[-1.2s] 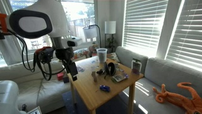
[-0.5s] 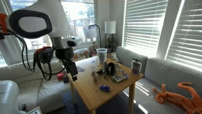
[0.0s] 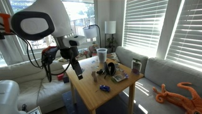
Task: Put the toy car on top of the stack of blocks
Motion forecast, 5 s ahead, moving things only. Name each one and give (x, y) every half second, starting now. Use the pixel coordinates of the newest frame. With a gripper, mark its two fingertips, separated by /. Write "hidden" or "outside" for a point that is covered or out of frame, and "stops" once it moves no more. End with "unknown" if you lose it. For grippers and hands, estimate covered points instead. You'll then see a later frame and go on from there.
blue toy car: (105, 88) (105, 88) (105, 88) (105, 88) (105, 88) (105, 88) (105, 84) (98, 69) (94, 65) (93, 66) (92, 66)
gripper: (81, 79)/(77, 71) (99, 86)/(96, 75) (106, 85)/(105, 75) (105, 85)/(106, 76) (103, 90)/(108, 80) (103, 93)/(107, 87) (105, 88)/(107, 85) (99, 72)/(99, 68) (96, 68)/(95, 65) (93, 67)/(93, 64) (93, 68)/(93, 66)

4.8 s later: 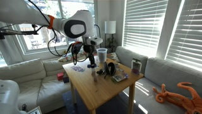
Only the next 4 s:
gripper: (93, 68)/(93, 66) (93, 68)/(93, 65) (93, 67)/(93, 65) (93, 68)/(93, 66) (93, 69)/(93, 67) (93, 69)/(93, 67) (93, 69)/(93, 67) (93, 70)/(93, 66) (93, 66)/(93, 61)

